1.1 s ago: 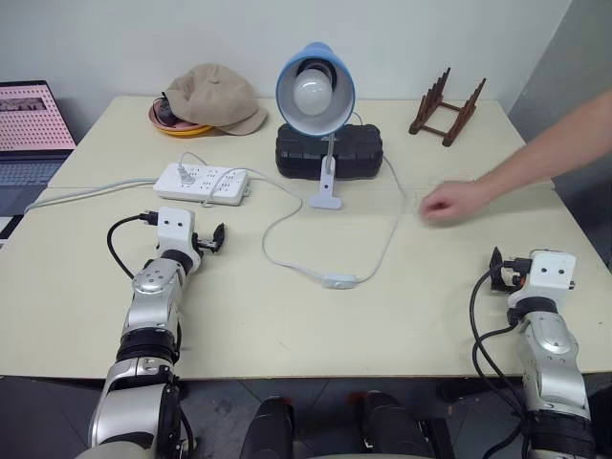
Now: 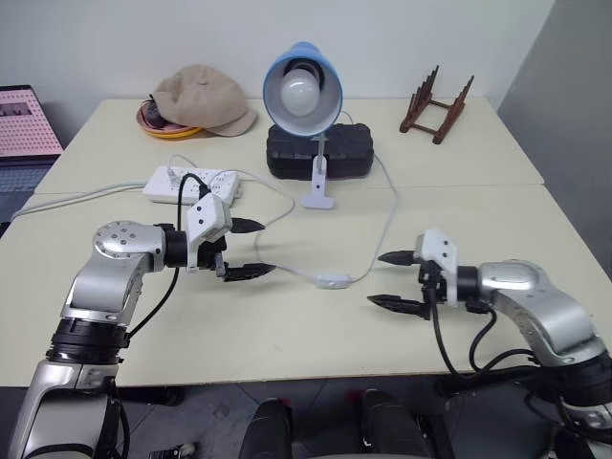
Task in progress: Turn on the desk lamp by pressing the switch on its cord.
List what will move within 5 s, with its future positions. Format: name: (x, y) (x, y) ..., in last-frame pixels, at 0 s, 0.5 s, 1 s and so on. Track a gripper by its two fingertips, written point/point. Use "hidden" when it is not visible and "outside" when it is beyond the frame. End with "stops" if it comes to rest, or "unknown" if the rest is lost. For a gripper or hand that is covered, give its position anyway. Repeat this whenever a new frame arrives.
white inline cord switch: (333, 281) (337, 282) (335, 282) (338, 266) (353, 222) (356, 236) (366, 240) (364, 243) (361, 247) stops
left gripper: (266, 227)/(276, 267) (265, 239)/(276, 279) (269, 243)/(277, 284) (283, 248)/(292, 284) (328, 241)/(343, 249) (355, 248)/(362, 248) (355, 243)/(361, 243) (352, 242)/(359, 242) (353, 238)/(360, 237) (357, 251)/(364, 251) (358, 248)/(364, 247)
right gripper: (366, 297)/(377, 258) (344, 301)/(350, 268) (338, 293)/(341, 276) (343, 274)/(347, 266) (357, 234)/(362, 233) (361, 249)/(366, 248) (370, 252)/(375, 252) (368, 256)/(372, 255) (364, 260)/(369, 259) stops

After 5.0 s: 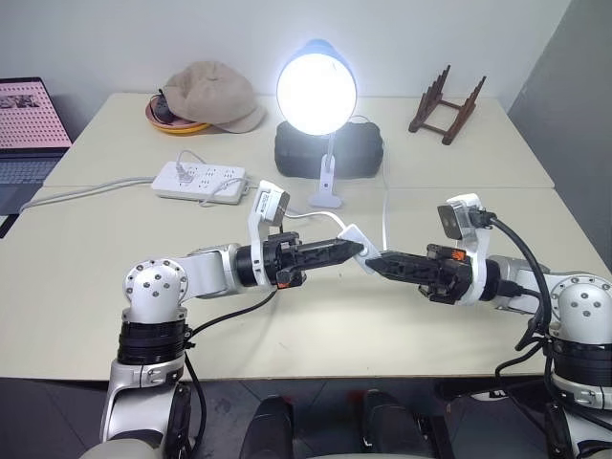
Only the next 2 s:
left gripper: (358, 248)/(364, 247) (357, 249)/(363, 248) (303, 236)/(317, 243) (300, 229)/(318, 270) (279, 229)/(295, 265)
right gripper: (365, 262)/(370, 261) (364, 264)/(369, 262) (358, 253)/(362, 250) (361, 252)/(365, 243) (384, 285)/(394, 250)

